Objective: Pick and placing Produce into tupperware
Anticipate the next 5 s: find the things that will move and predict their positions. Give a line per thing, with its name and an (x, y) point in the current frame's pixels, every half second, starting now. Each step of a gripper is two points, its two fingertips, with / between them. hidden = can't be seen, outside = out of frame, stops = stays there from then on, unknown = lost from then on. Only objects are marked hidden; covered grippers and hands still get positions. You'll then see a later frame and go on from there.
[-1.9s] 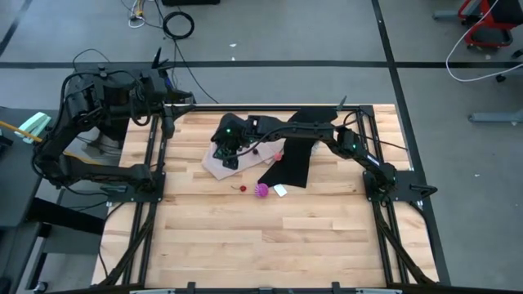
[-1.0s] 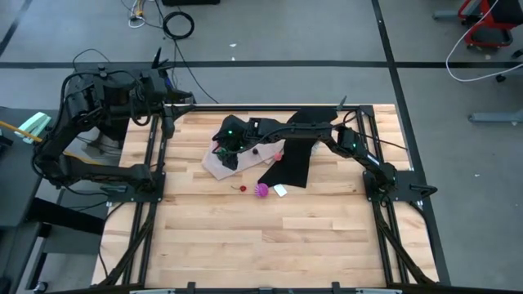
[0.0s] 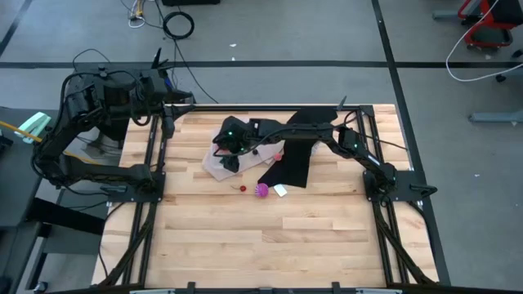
robot's right gripper: (220, 162)/(223, 148) (251, 168)/(251, 153) (263, 195)/(259, 180) (260, 198)/(256, 180) (260, 197)/(255, 179) (267, 201)/(263, 183) (264, 203)/(260, 185) (263, 202)/(260, 186) (263, 200)/(260, 187) (248, 192)/(245, 179) (226, 151)/(228, 138)

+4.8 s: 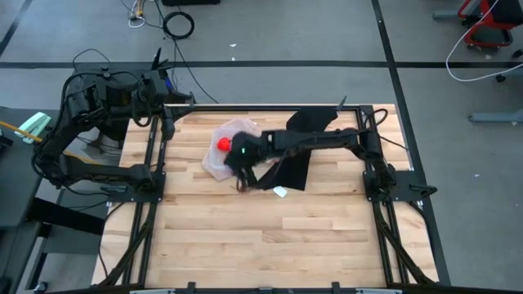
purple striped toy onion: hidden hidden hidden (226, 137) (230, 142) (233, 147) stops
robot's left gripper: (191, 98)/(195, 109) (191, 98)/(195, 109) (191, 97)/(195, 109) (192, 98)/(195, 108) (191, 98)/(195, 109) (191, 98)/(195, 109) (191, 98)/(195, 109) (193, 101)/(196, 112) (217, 138)/(214, 153) (243, 150)/(244, 160) (225, 174)/(228, 183)
robot's right gripper: (232, 173)/(230, 158) (222, 144)/(225, 132) (218, 147)/(222, 136) (221, 145)/(226, 135) (223, 146)/(228, 136) (224, 148)/(229, 137) (227, 145)/(231, 134) (273, 163)/(272, 150) (302, 174)/(304, 161) (308, 195)/(310, 183) (308, 198)/(308, 186)

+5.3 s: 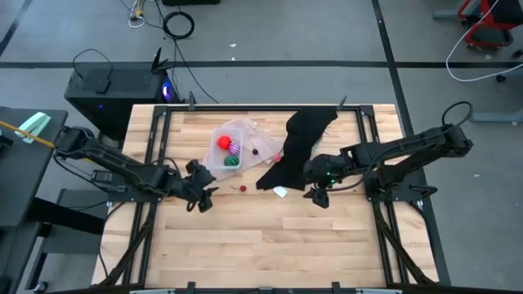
robot's left gripper: (217, 180)/(220, 188) (222, 184)/(222, 195) (233, 186)/(234, 196) (237, 186)/(238, 195) (234, 200)/(236, 207) (230, 194)/(233, 199) (239, 190)/(241, 195) (234, 186)/(239, 194) (234, 184)/(238, 192) (237, 186)/(240, 192) (237, 188)/(239, 192)

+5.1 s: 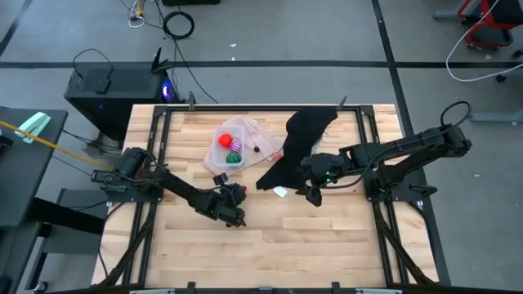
red cherry with stem: (243, 189) (244, 189) (257, 185) (239, 141) hidden hidden hidden hidden hidden hidden hidden
robot's left gripper: (238, 189)/(239, 191) (240, 191)/(240, 191) (255, 183)/(255, 184) (237, 139)/(238, 140) (224, 117)/(225, 117) (224, 124)/(224, 125) (222, 144)/(222, 145) (222, 146)/(222, 146) (222, 149)/(222, 149) stops

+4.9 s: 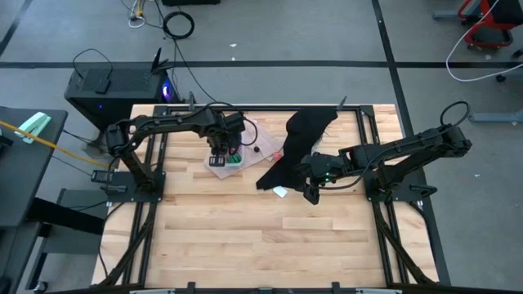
robot's left gripper: (224, 149)/(223, 151) (241, 132)/(241, 138) (258, 112)/(258, 124) (262, 127)/(261, 137) (261, 134)/(261, 143) (260, 135)/(261, 144) (259, 135)/(260, 144) (257, 146)/(257, 155) stops

